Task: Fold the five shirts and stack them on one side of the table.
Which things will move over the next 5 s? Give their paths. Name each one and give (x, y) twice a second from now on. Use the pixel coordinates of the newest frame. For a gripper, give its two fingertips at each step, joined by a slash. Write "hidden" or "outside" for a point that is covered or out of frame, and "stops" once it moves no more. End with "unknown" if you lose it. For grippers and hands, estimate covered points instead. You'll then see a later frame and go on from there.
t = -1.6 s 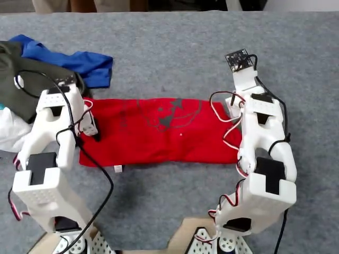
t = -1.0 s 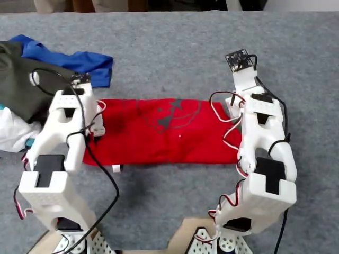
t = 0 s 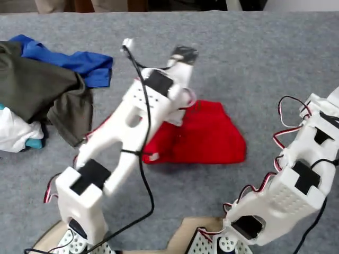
red shirt: (191, 133) (197, 131) (204, 130) (203, 131) (203, 132) (201, 131) stops
left gripper: (167, 128)/(171, 129) (194, 132)/(197, 133) (221, 136)/(224, 137) (202, 126)/(205, 127) (183, 116)/(186, 116) (175, 114)/(179, 113) (169, 111)/(173, 111) stops
right gripper: (319, 126)/(306, 116) (319, 126)/(306, 116) (319, 126)/(306, 116) (319, 126)/(306, 116) (319, 126)/(306, 116) (304, 119)/(289, 112) (292, 117)/(275, 112) (270, 138)/(252, 134) (237, 146)/(222, 141) (225, 147)/(211, 141) (223, 147)/(214, 143)

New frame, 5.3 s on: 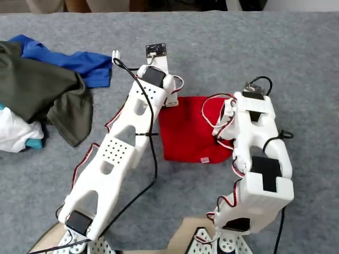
red shirt: (201, 129) (219, 134) (266, 162) (296, 188) (307, 208) stops
dark olive shirt: (43, 92) (43, 92) (43, 92) (43, 92) (43, 92) (43, 92) (43, 92) (43, 94) (63, 89) (106, 89) (150, 107)
left gripper: (169, 113)/(173, 112) (146, 90)/(157, 81) (127, 84)/(139, 73) (124, 83)/(136, 72) (124, 83)/(136, 72) (74, 87)/(87, 75) (24, 92)/(39, 78) (18, 91)/(23, 86) (50, 63)/(53, 61) (102, 52)/(105, 50) (139, 84)/(149, 84)
right gripper: (223, 145)/(219, 142) (242, 150)/(238, 147) (284, 181)/(281, 178) (309, 211)/(308, 207) (322, 232)/(321, 228) (320, 212)/(315, 204) (318, 192)/(310, 181) (311, 184)/(302, 173) (309, 183)/(300, 173) (304, 178)/(294, 168) (283, 163)/(271, 156)

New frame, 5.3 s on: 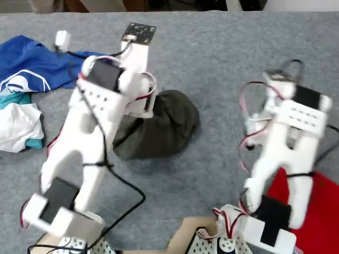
dark olive shirt: (153, 124) (148, 123) (149, 124) (162, 128) (197, 139) (204, 143) stops
left gripper: (132, 112)/(150, 111) (79, 133)/(109, 128) (51, 162)/(81, 153) (54, 165)/(82, 151) (76, 155)/(105, 147) (100, 143)/(124, 128) (120, 139)/(136, 132) (120, 140)/(136, 133) (120, 138)/(137, 130) (138, 116)/(149, 104) (144, 113)/(151, 107)
right gripper: (263, 152)/(248, 148) (202, 135)/(188, 132) (173, 126)/(165, 126) (211, 121)/(207, 120) (258, 151)/(255, 148) (275, 156)/(262, 150) (207, 115)/(193, 113) (188, 108)/(181, 108) (193, 101)/(189, 101) (231, 96)/(221, 95) (220, 98)/(210, 98)

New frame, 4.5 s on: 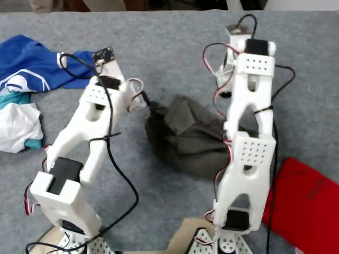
dark olive shirt: (204, 142) (203, 142) (203, 141) (190, 135) (183, 133) (179, 131) (180, 136) (178, 144) (180, 144) (188, 133) (168, 132)
left gripper: (138, 116)/(149, 104) (144, 113)/(151, 107) (148, 109)/(151, 107) (109, 104)/(112, 103) (87, 106)/(91, 105) (74, 120)/(77, 119) (76, 135)/(79, 134) (74, 160)/(78, 159) (70, 159)/(74, 158) (64, 119)/(68, 118) (59, 109)/(63, 107)
right gripper: (231, 96)/(221, 95) (220, 98)/(210, 98) (209, 101)/(198, 101) (191, 105)/(181, 106) (190, 104)/(186, 104) (211, 92)/(207, 92) (225, 100)/(221, 100) (229, 138)/(225, 138) (244, 152)/(240, 151) (282, 116)/(278, 114) (284, 91)/(270, 89)

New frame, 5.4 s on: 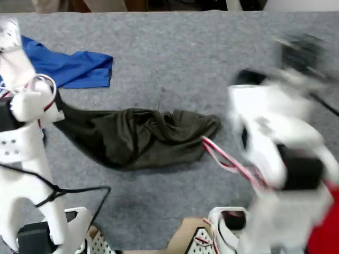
dark olive shirt: (138, 137) (138, 140) (143, 142) (151, 143) (158, 144) stops
left gripper: (55, 116)/(59, 114) (67, 144)/(71, 142) (74, 160)/(78, 158) (77, 168)/(82, 167) (81, 177)/(85, 175) stops
right gripper: (265, 77)/(239, 75) (191, 116)/(177, 116) (175, 132)/(163, 133) (195, 132)/(182, 133) (216, 133)/(202, 132) (176, 131)/(164, 133) (139, 126)/(129, 130) (140, 131)/(130, 136) (145, 135)/(135, 140) (143, 131)/(133, 137) (140, 129)/(131, 135)

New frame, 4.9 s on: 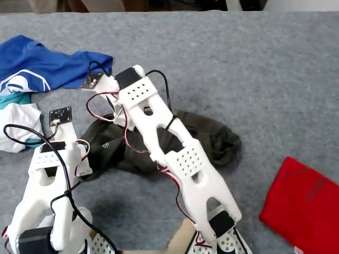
dark olive shirt: (160, 144) (160, 144) (160, 144) (159, 140) (162, 142) (171, 155) (181, 167) (191, 169) (172, 121) (165, 110) (164, 111)
left gripper: (82, 178)/(86, 177) (82, 178)/(86, 177) (82, 178)/(86, 177) (82, 178)/(86, 177) (82, 178)/(86, 177) outside outside (39, 127)/(44, 126) (49, 76)/(53, 75) (64, 59)/(68, 58) (73, 55)/(77, 54)
right gripper: (140, 128)/(131, 134) (140, 135)/(134, 139) (139, 134)/(136, 136) (153, 113)/(149, 115) (173, 98)/(168, 99) outside outside (338, 115)/(332, 114) (284, 28)/(277, 28) (261, 10)/(255, 10) (254, 13)/(248, 13)

